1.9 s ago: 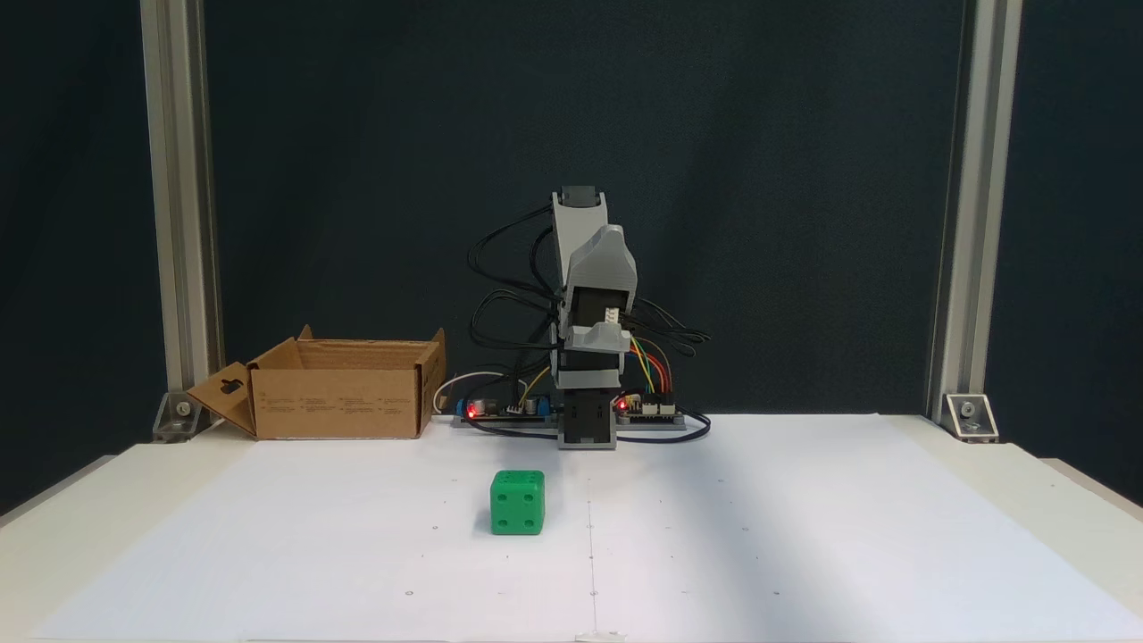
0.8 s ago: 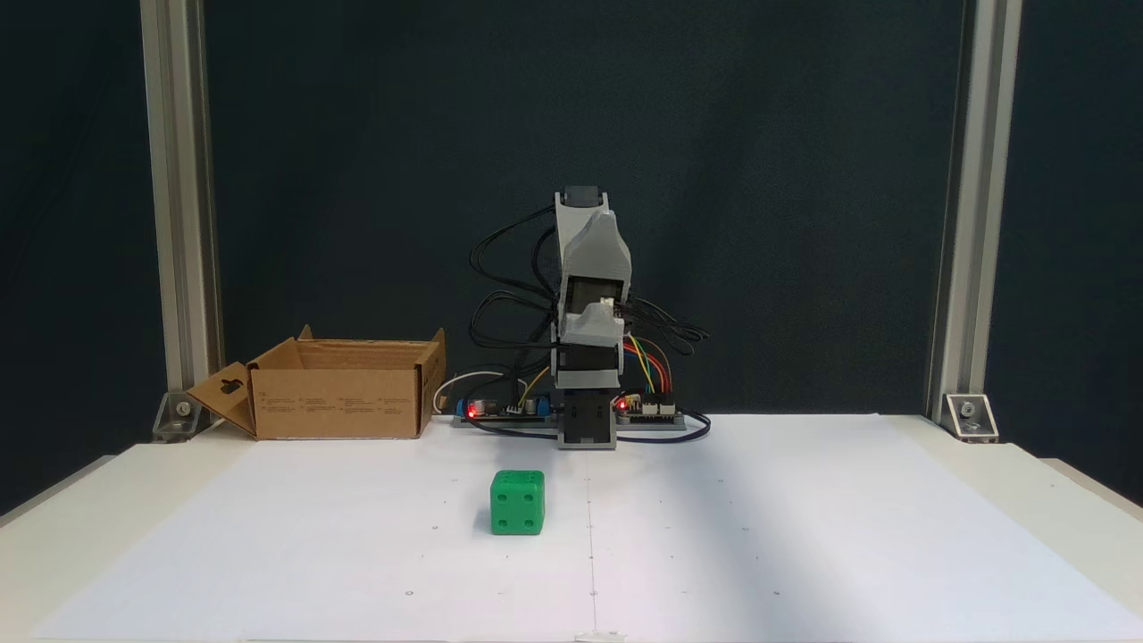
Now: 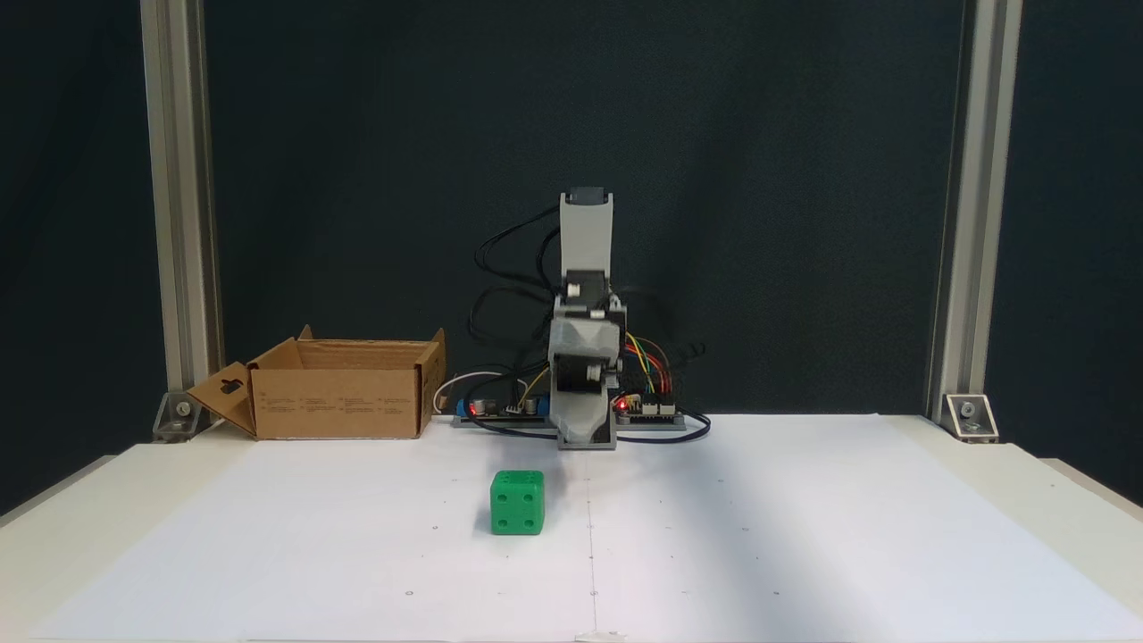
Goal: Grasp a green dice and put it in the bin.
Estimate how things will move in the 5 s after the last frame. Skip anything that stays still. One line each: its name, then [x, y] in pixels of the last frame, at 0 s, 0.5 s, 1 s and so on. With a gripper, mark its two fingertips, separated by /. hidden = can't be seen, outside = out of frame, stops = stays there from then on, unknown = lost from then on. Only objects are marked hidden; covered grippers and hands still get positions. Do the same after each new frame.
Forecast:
grey robot gripper: [586, 334]/[580, 438] [582, 234]/[580, 345] [552, 287]/[567, 346] [521, 339]/[554, 347] [489, 348]/[518, 354] [468, 348]/[491, 361] [487, 389]/[502, 388] [500, 411]/[510, 403] [503, 409]/[518, 403] [504, 423]/[524, 415] [505, 458]/[523, 443]

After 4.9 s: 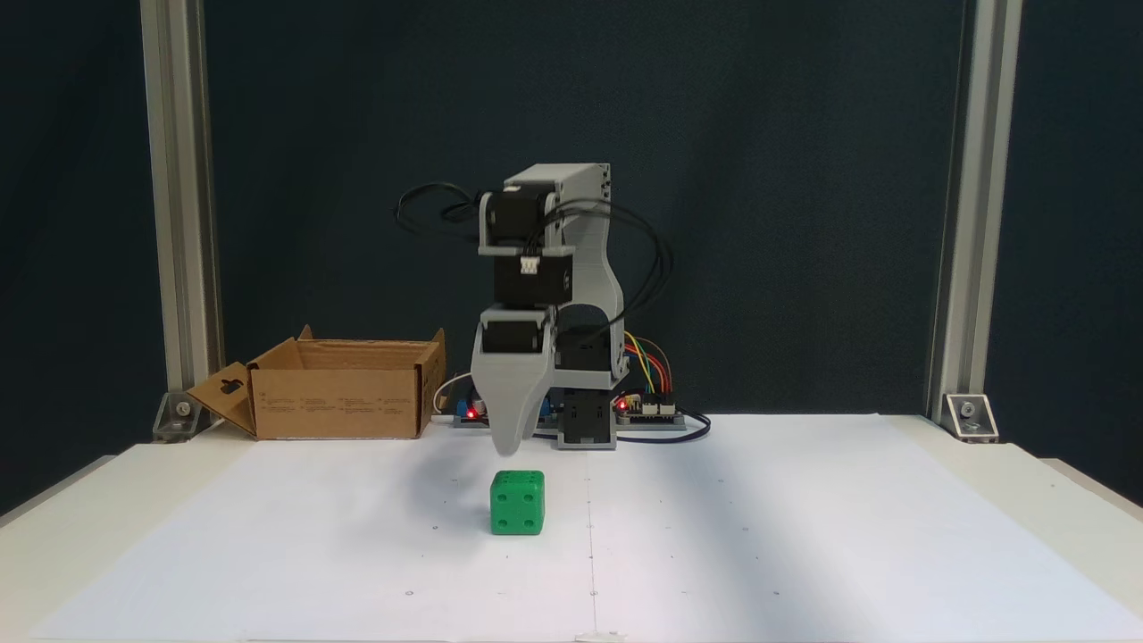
green dice: [518, 502] [518, 502] [518, 502] [518, 502] [517, 501] [519, 471] [535, 364] [454, 331] [347, 320] hidden hidden
grey robot gripper: [505, 452]/[523, 438] [504, 481]/[522, 466] [505, 511]/[521, 492] [502, 530]/[519, 506] [500, 534]/[517, 510] [500, 503]/[516, 485] [516, 391]/[530, 383] [430, 348]/[460, 349] [317, 326]/[367, 336] [290, 326]/[352, 341] [261, 268]/[327, 309]

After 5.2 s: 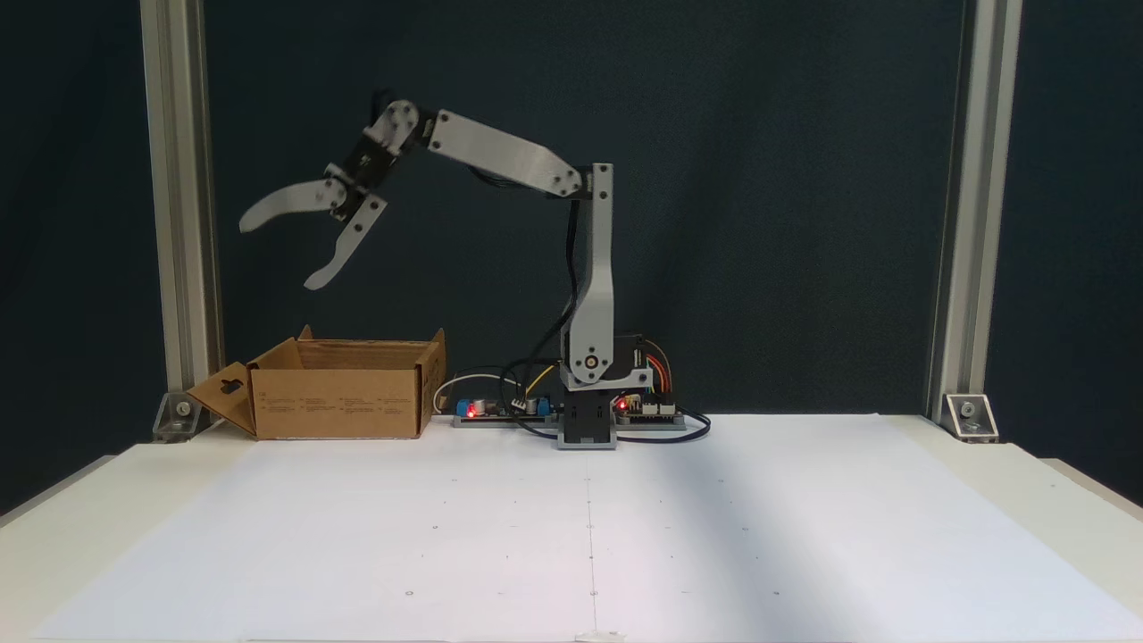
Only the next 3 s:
grey robot gripper: [243, 227]/[309, 286] [402, 207]/[452, 291] [570, 209]/[568, 302] [567, 230]/[568, 338] [553, 364]/[558, 422] [583, 419]/[580, 449] [588, 321]/[584, 423]

